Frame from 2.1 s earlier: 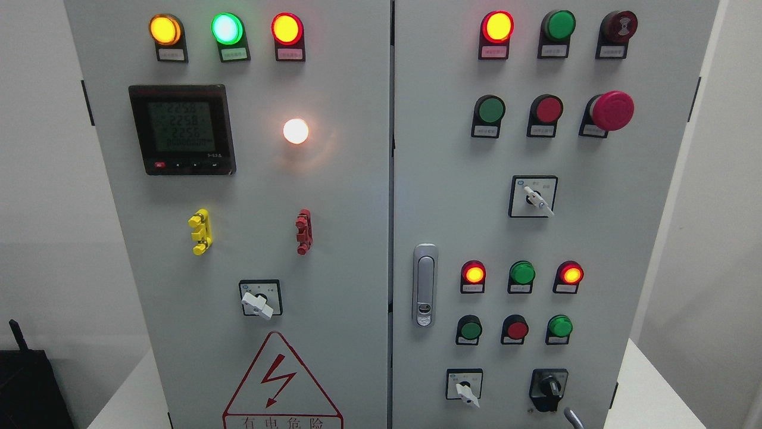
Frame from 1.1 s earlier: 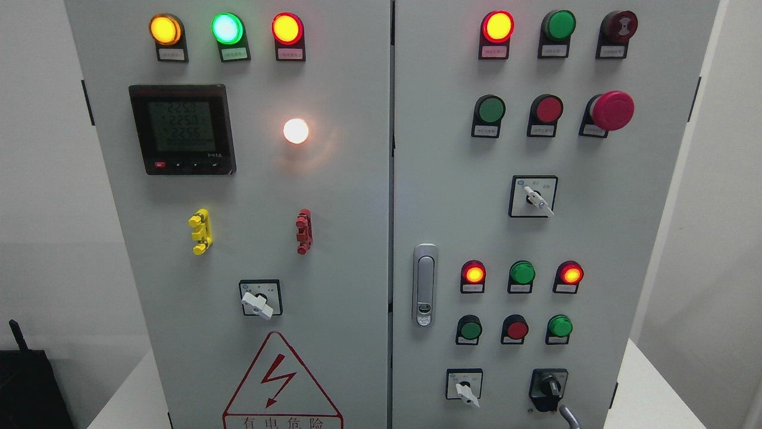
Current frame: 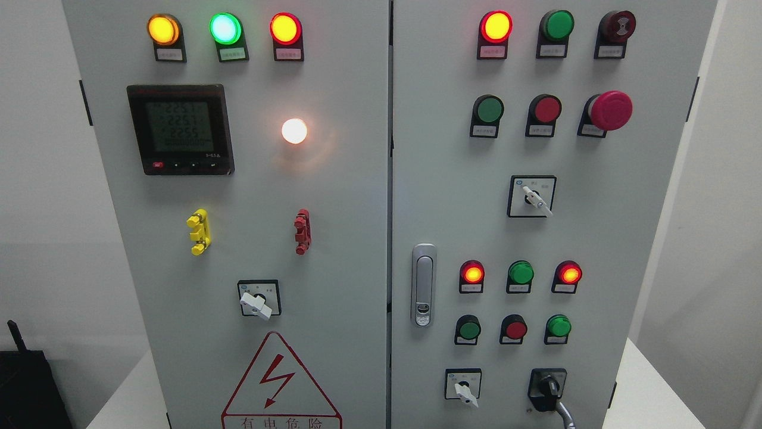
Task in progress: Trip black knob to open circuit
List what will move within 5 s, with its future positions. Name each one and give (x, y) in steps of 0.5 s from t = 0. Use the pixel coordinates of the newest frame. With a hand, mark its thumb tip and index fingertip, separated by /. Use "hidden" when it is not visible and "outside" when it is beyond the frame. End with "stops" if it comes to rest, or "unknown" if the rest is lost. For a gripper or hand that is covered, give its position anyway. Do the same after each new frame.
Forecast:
robot hand: (549, 425)/(556, 400) (545, 423)/(551, 399) (542, 421)/(548, 399) (540, 420)/(546, 399) (538, 419)/(544, 399) stops

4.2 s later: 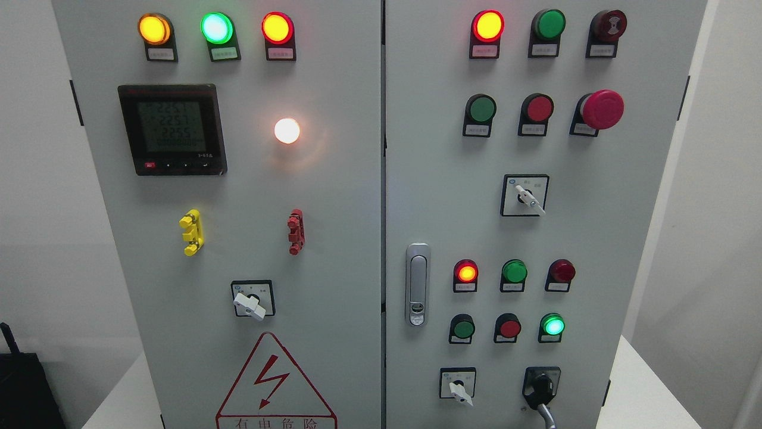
robot hand: (533, 421)/(538, 399) (534, 421)/(538, 400) (534, 421)/(538, 400) (535, 421)/(539, 400) (538, 422)/(541, 402) (542, 424)/(546, 404) (548, 426)/(552, 403) (554, 428)/(558, 404) (559, 428)/(564, 413) outside outside

